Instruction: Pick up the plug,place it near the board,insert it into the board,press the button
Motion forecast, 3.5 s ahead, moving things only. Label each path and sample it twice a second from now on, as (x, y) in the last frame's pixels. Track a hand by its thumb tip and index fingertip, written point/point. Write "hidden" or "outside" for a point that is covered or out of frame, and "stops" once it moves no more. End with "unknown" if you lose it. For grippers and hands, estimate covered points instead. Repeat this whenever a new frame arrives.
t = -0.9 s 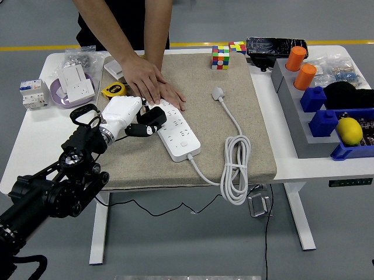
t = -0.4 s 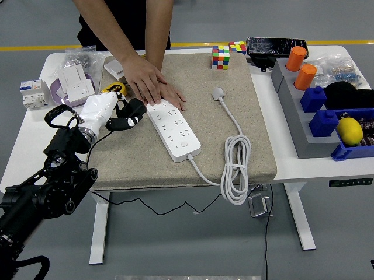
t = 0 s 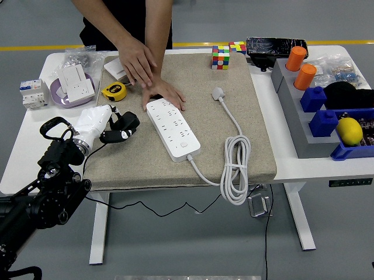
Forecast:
black power adapter plug: (125, 124) (127, 127) (126, 133) stops
white and black robot hand: (131, 132)/(120, 116) (133, 135)/(122, 119) (134, 132)/(126, 115) (115, 86)/(108, 79) (39, 40)/(56, 44) (15, 43)/(41, 47) (19, 52)/(42, 57) (20, 52)/(42, 58)
human hand on the left: (157, 66)/(154, 82) (129, 6)/(117, 14) (132, 8)/(128, 12) stops

